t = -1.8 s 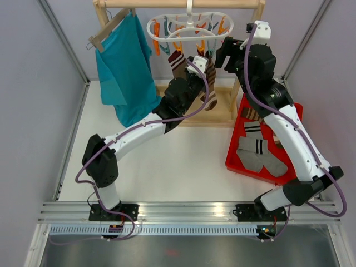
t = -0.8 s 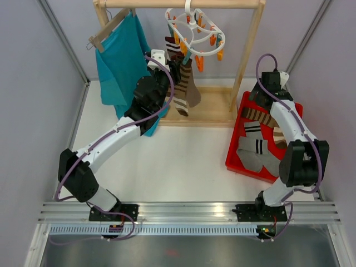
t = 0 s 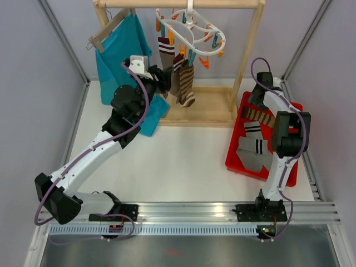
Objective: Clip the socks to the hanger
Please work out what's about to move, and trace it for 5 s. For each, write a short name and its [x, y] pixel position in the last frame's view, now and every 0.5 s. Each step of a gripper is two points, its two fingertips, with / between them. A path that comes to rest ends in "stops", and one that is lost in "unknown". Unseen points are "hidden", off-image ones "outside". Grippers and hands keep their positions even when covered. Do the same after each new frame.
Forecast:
brown striped sock: [269, 124] [269, 124] [266, 117] [263, 109] [261, 106] [261, 109] [261, 115] [261, 118] stops
brown striped sock: [186, 83] [197, 86] [196, 86] [195, 86] [191, 86] stops
taupe sock with maroon cuff: [167, 63] [175, 65] stops
robot's left gripper: [157, 65]/[171, 66] [161, 70]/[174, 73] [178, 78]/[188, 81] [206, 95]/[214, 99] [222, 105]/[229, 108] [242, 115]/[247, 114] [249, 120]/[254, 117] [251, 113]/[255, 110] [254, 113]/[257, 110] [255, 113]/[257, 110] [255, 110]/[255, 110]
robot's right gripper: [253, 105]/[263, 110] [253, 115]/[259, 118] [256, 115]/[256, 115] [266, 95]/[266, 95] [269, 95]/[269, 95] [271, 102]/[271, 102] [268, 106]/[268, 106] [268, 107]/[268, 107] stops

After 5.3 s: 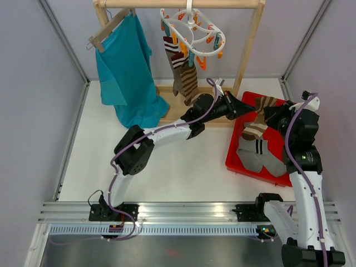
brown striped sock: [259, 118] [243, 120] [221, 121] [218, 123] [216, 121] [212, 120] [206, 118] [209, 116] [208, 116] [206, 114] [202, 114]
taupe sock with maroon cuff: [181, 77] [182, 77] [184, 78] [184, 76] [184, 77] [184, 77] [186, 76] [188, 74] [188, 74] [186, 75] [185, 76]
robot's left gripper: [254, 108]/[254, 108] [235, 90]/[235, 90] [229, 91]/[229, 91] [221, 98]/[221, 98] [215, 97]/[215, 97] [214, 98]/[214, 98] [213, 96]/[213, 96] [207, 94]/[211, 103] [210, 91]/[214, 100] [213, 96]/[214, 97] [210, 99]/[210, 99]
robot's right gripper: [266, 108]/[266, 108] [257, 104]/[268, 108] [240, 92]/[251, 91] [233, 95]/[241, 87] [222, 101]/[226, 90] [216, 101]/[218, 92] [216, 99]/[216, 99] [219, 94]/[219, 94] [218, 95]/[218, 95] [216, 96]/[216, 96] [220, 87]/[230, 80]

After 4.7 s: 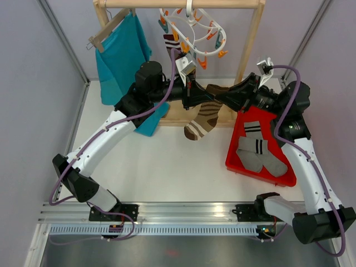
brown striped sock: [206, 113] [198, 115] [191, 118] [188, 121] [187, 120] [188, 121] [189, 116] [191, 109] [192, 105] stops
robot's left gripper: [214, 97]/[214, 97] [203, 102]/[203, 102] [196, 102]/[196, 102] [192, 104]/[192, 104] [192, 105]/[192, 105] [192, 105]/[192, 105] [195, 102]/[195, 102] [196, 91]/[196, 91] [196, 84]/[196, 84] [197, 84]/[197, 84] [199, 85]/[199, 85]
robot's right gripper: [216, 96]/[217, 93] [226, 75]/[239, 72] [205, 72]/[218, 68] [195, 69]/[209, 64] [195, 60]/[208, 56] [199, 59]/[206, 57] [200, 59]/[206, 57] [201, 60]/[207, 58] stops

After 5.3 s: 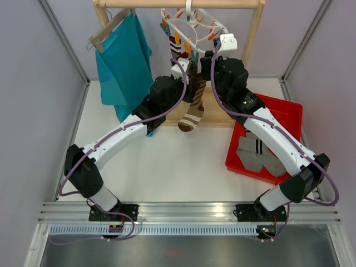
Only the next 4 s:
brown striped sock: [194, 103] [194, 101] [195, 100] [195, 100] [195, 99] [197, 98] [204, 95] [210, 86] [211, 82]
white clip hanger: [194, 30] [194, 30] [194, 30] [194, 30] [194, 30] [194, 30] [192, 30] [187, 29] [185, 28]
brown striped sock: [191, 85] [191, 85] [191, 85] [191, 85] [191, 85] [192, 85] [195, 84] [200, 83] [201, 80]
taupe sock with maroon cuff: [177, 63] [177, 63] [177, 63] [176, 63] [176, 63] [175, 64] [173, 64] [173, 66] [172, 69]
robot's left gripper: [199, 85]/[199, 85] [199, 83]/[199, 83] [199, 81]/[199, 81] [200, 81]/[200, 81] [200, 79]/[200, 79] [200, 78]/[200, 78] [198, 77]/[203, 79] [177, 78]/[191, 82] [146, 91]/[167, 96]
robot's right gripper: [203, 59]/[208, 58] [202, 59]/[208, 58] [202, 59]/[208, 58] [202, 59]/[208, 58] [203, 59]/[208, 58] [201, 59]/[211, 58] [198, 63]/[217, 61] [224, 64]/[248, 66] [220, 85]/[241, 86]

